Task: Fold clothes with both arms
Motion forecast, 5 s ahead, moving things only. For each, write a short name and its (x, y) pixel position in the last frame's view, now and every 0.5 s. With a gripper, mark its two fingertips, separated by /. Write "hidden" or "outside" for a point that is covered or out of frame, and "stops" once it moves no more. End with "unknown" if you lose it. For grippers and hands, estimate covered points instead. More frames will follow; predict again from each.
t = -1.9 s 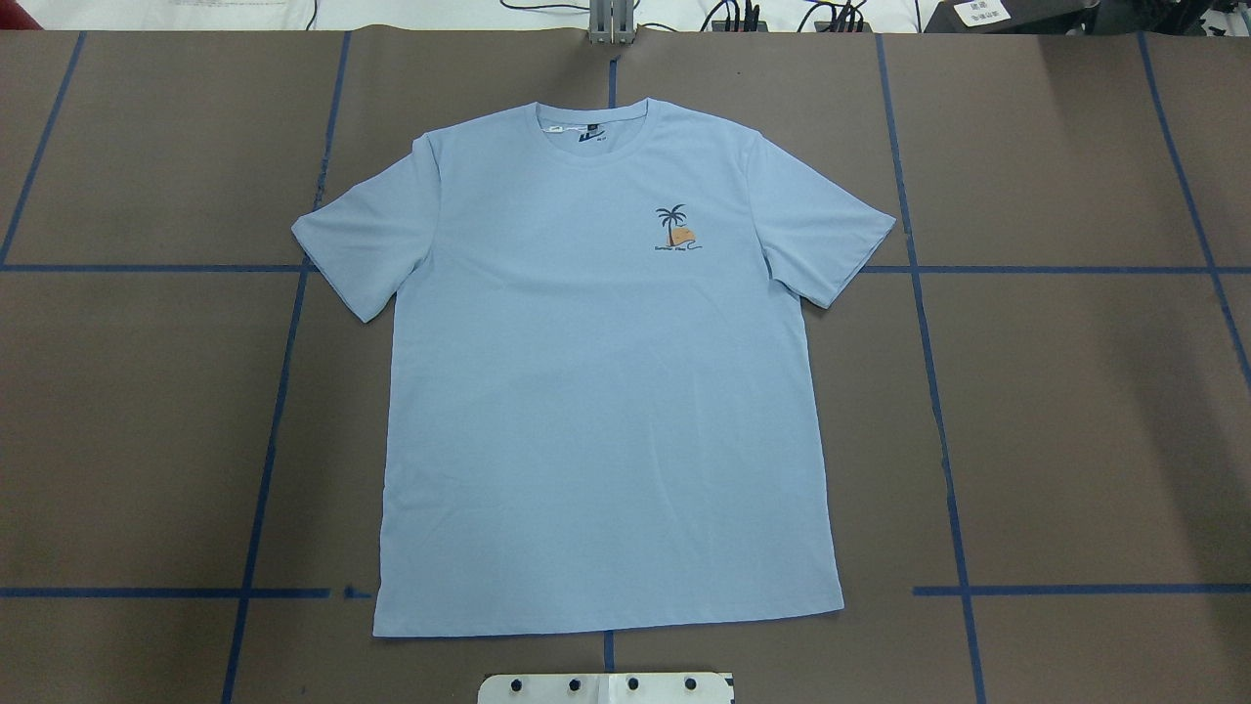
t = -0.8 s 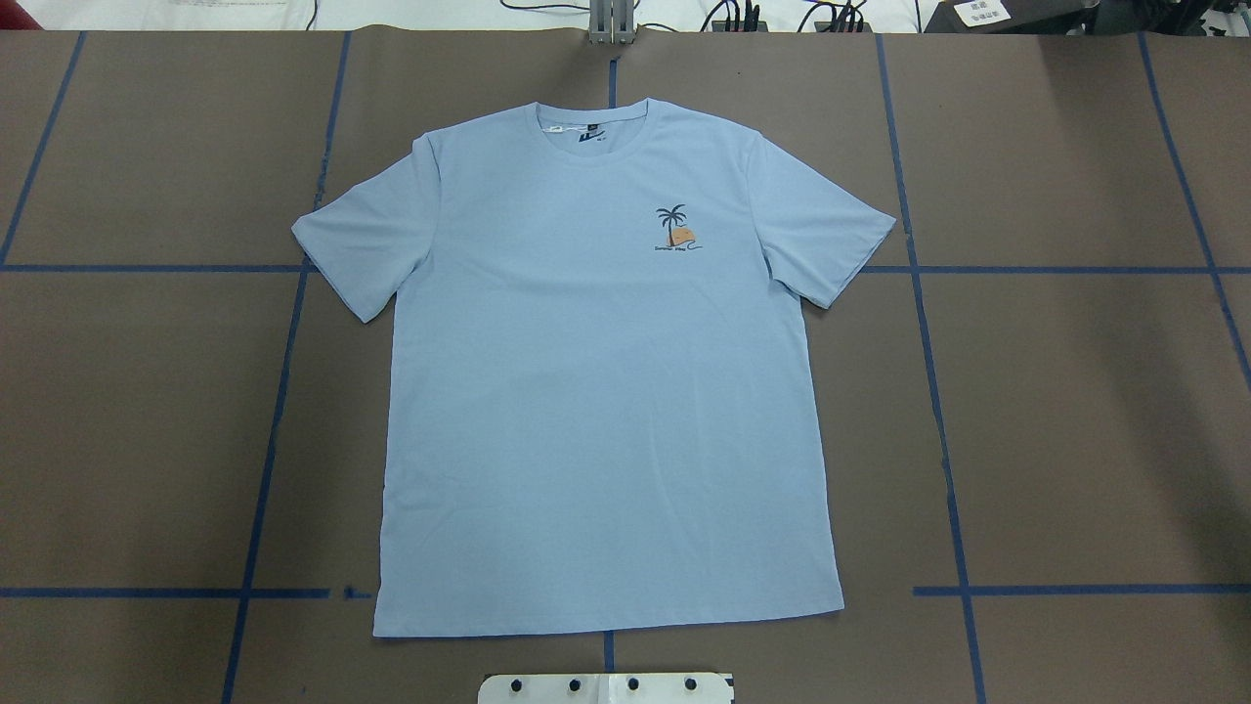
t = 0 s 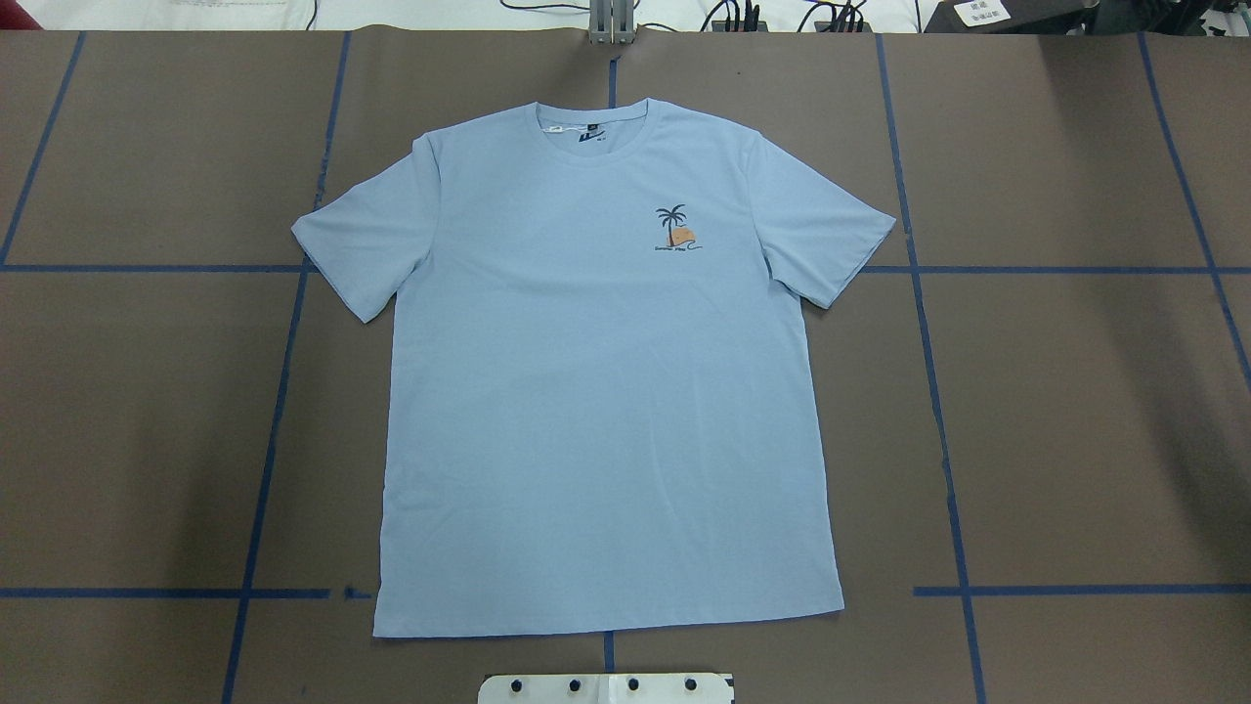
robot's right gripper: outside (1178, 164)/(1243, 151) (977, 130)/(1036, 143) (873, 189)/(921, 198) (889, 218)/(913, 222) (881, 230)/(904, 232) (878, 227)/(896, 229) (883, 220)/(901, 221) (881, 214)/(893, 215) (887, 206)/(888, 207) (856, 181)/(856, 181)

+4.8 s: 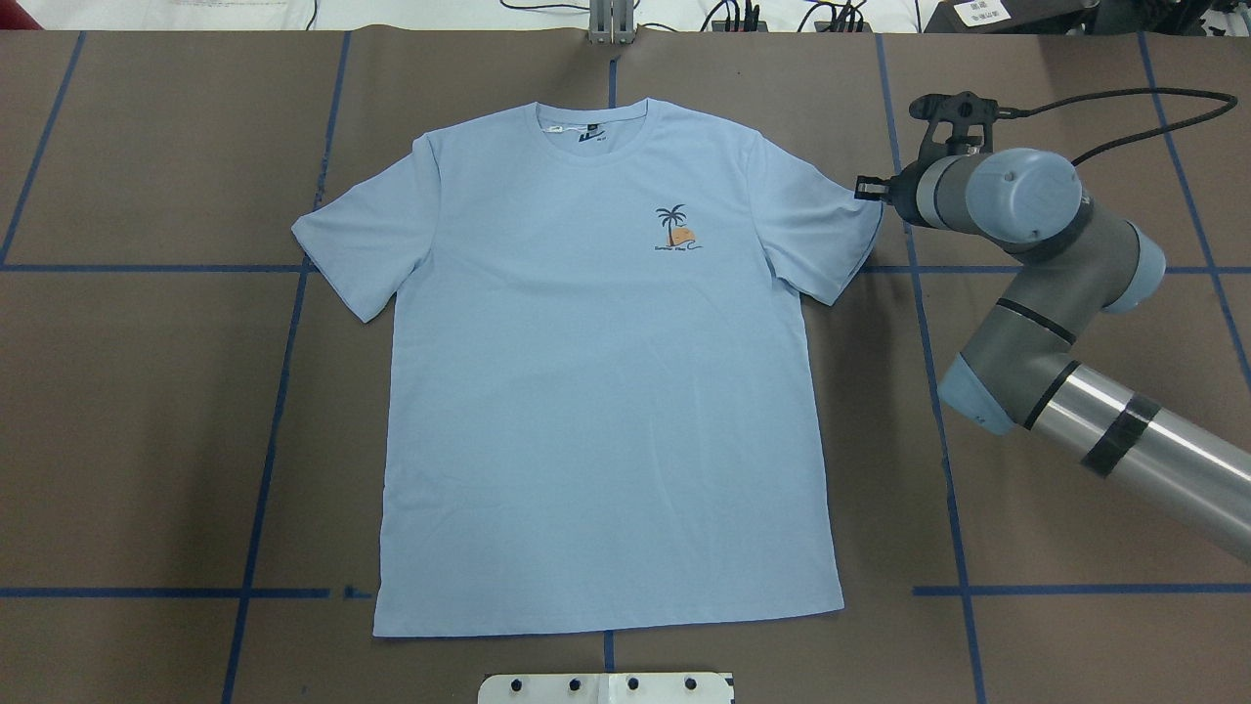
robot's left gripper: outside outside outside outside outside outside outside/(17, 114) (139, 137)/(181, 129) (267, 197)/(305, 186) (287, 211)/(323, 202) (297, 228)/(330, 221)
robot's right gripper: (877, 193)/(878, 193) (783, 181)/(784, 181) (719, 187)/(720, 187) (685, 187)/(704, 191) (674, 147)/(741, 150) (876, 85)/(959, 70) (1149, 38)/(1231, 20) outside outside stops

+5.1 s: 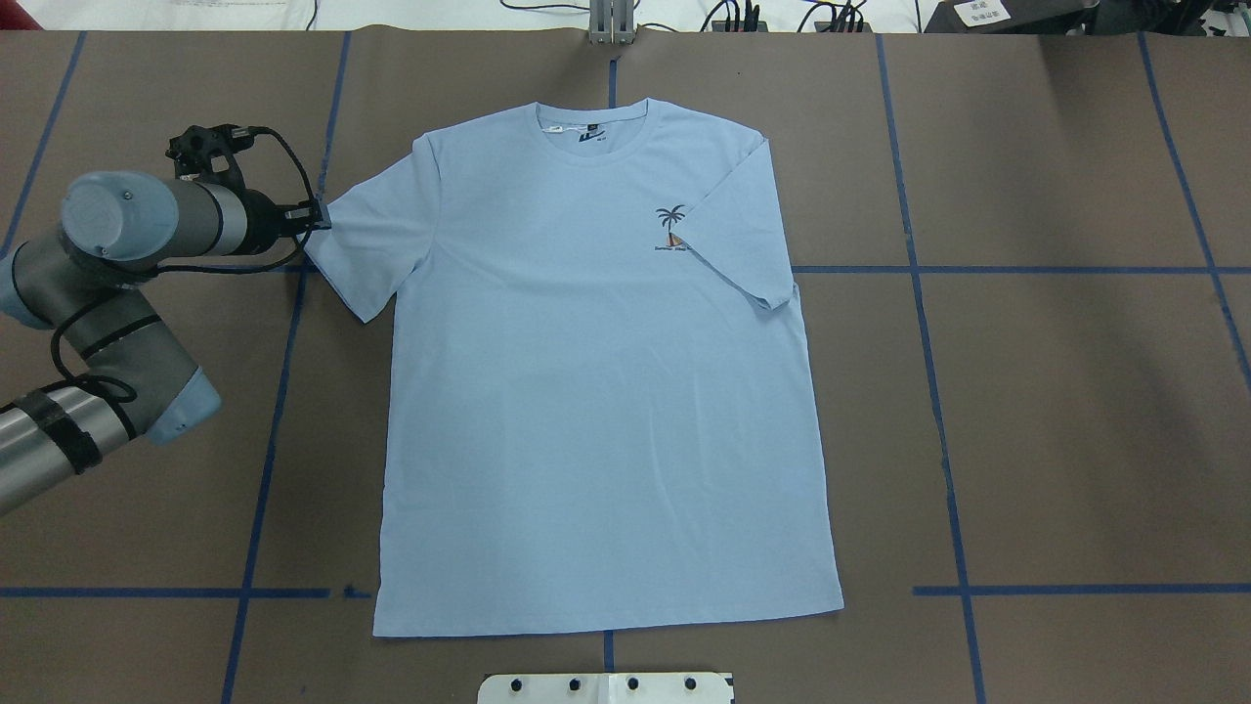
robot's left gripper: (299, 228)/(330, 221) (320, 222)/(321, 221) (373, 197)/(375, 197) (437, 200)/(438, 200) (456, 198)/(458, 198) (462, 205)/(472, 202) (444, 208)/(503, 196) (414, 225)/(485, 214) (391, 293)/(466, 284) (373, 409)/(449, 393) (390, 552)/(445, 530)
robot's right gripper: outside outside outside outside outside outside outside (1120, 132)/(1200, 127) (958, 256)/(1036, 266) (868, 422)/(946, 446) (824, 492)/(900, 518)

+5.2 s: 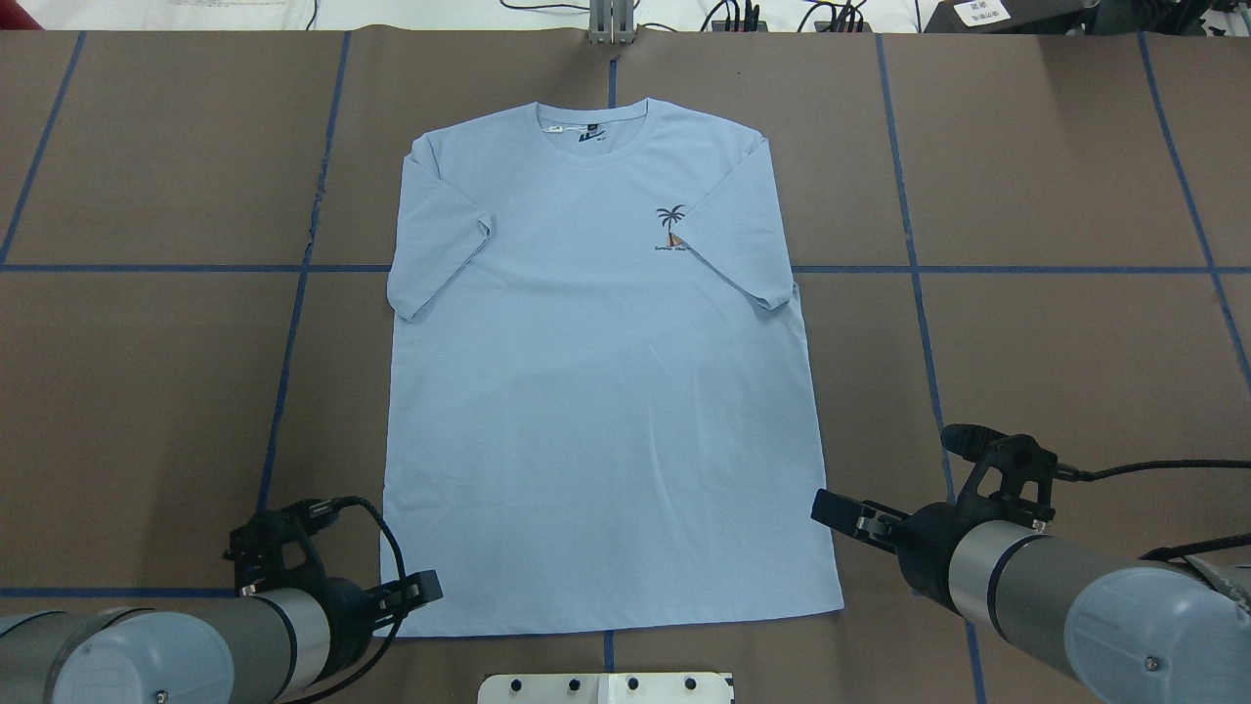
robot's left gripper: (387, 602)/(437, 581) (374, 621)/(419, 604) (369, 631)/(415, 615) (374, 631)/(409, 618) (386, 627)/(401, 622) (401, 624)/(401, 623) (409, 624)/(410, 623) stops
robot's right gripper: (819, 499)/(894, 524) (816, 502)/(892, 526) (817, 501)/(892, 526) (817, 501)/(892, 525) (817, 502)/(893, 526) (817, 518)/(882, 542) (810, 549)/(863, 567) (803, 561)/(848, 575) (806, 568)/(844, 578) (805, 584)/(844, 595) (814, 587)/(855, 597)

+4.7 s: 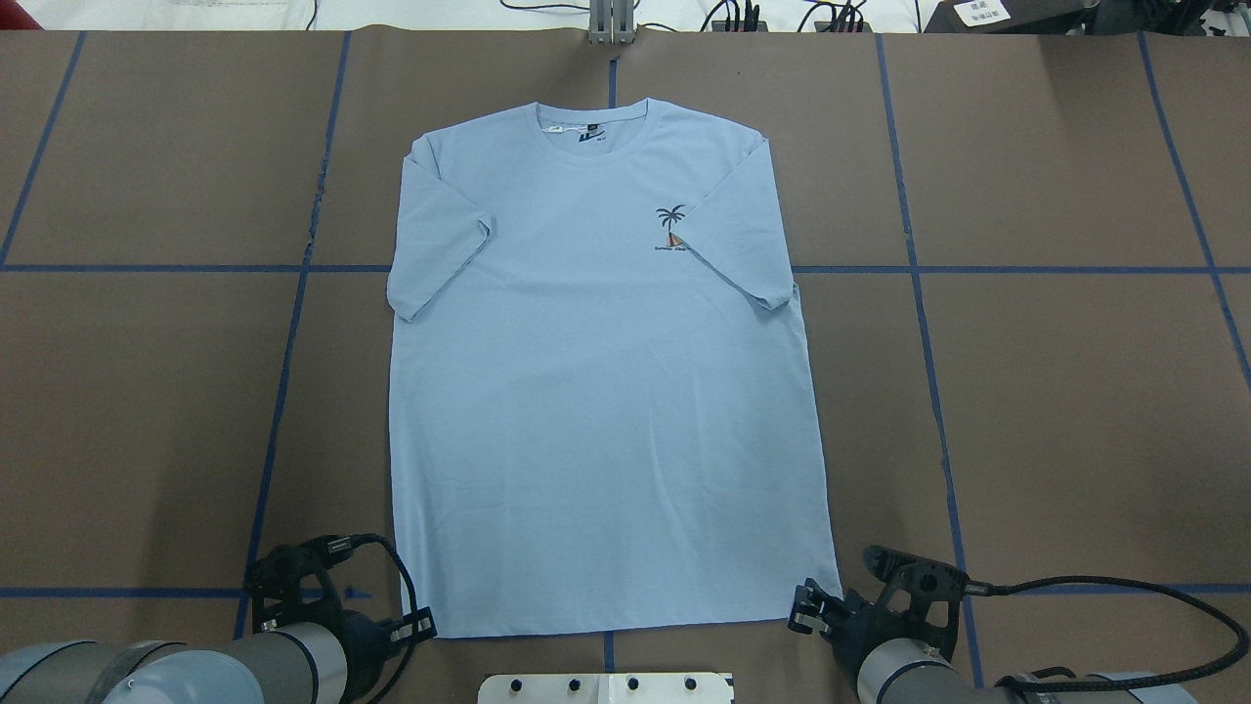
light blue t-shirt: (606, 377) (606, 377) (606, 378) (608, 380) (609, 380) (601, 374) (594, 366) (593, 348) (593, 331) (592, 316) (590, 313)
robot's left gripper: (416, 626)/(416, 626) (415, 626)/(416, 626) (416, 626)/(416, 626) (419, 626)/(420, 626) (398, 646)/(399, 645) (333, 608)/(334, 608) (349, 401)/(350, 400) (358, 247)/(359, 246) (393, 208)/(393, 208) stops
robot's right gripper: (807, 586)/(845, 596) (816, 587)/(859, 598) (829, 591)/(840, 594) (831, 592)/(832, 592) (864, 600)/(866, 600) (889, 564)/(890, 564) (836, 397)/(837, 397) (808, 244)/(810, 244) (785, 203)/(786, 203) stops

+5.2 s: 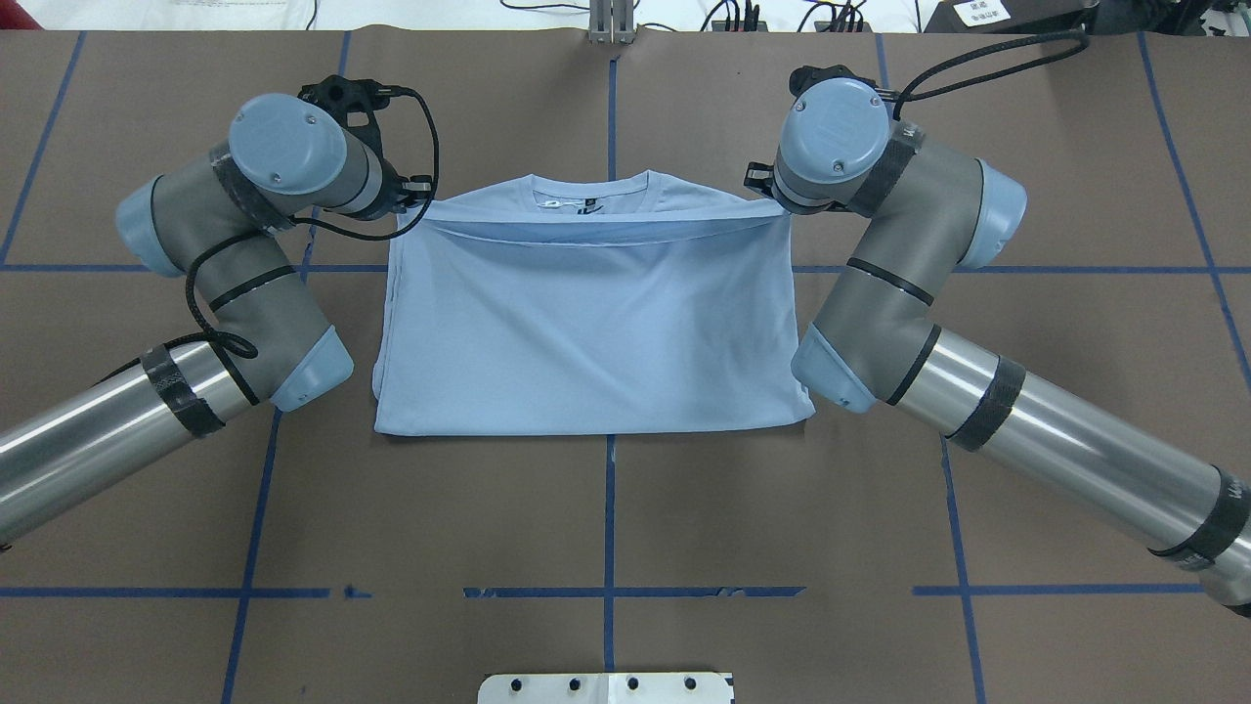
light blue t-shirt: (590, 313) (590, 313) (590, 313) (590, 313) (590, 313) (590, 313) (584, 309) (554, 294) (524, 278) (488, 249) (481, 244)
robot's left gripper: (401, 204)/(401, 204) (377, 207)/(416, 207) (357, 294)/(427, 294) (355, 372)/(421, 370) (376, 406)/(413, 404) (385, 416)/(412, 415) (390, 419)/(391, 419) (333, 365)/(334, 365) (300, 235)/(301, 235) (297, 146)/(298, 146) (281, 119)/(321, 126)
robot's right gripper: (793, 202)/(794, 202) (769, 193)/(810, 200) (748, 191)/(818, 199) (750, 192)/(820, 201) (752, 194)/(822, 202) (753, 195)/(823, 202) (752, 195)/(822, 201) (752, 195)/(822, 202) (751, 194)/(821, 201) (747, 190)/(817, 198) (709, 190)/(779, 198)

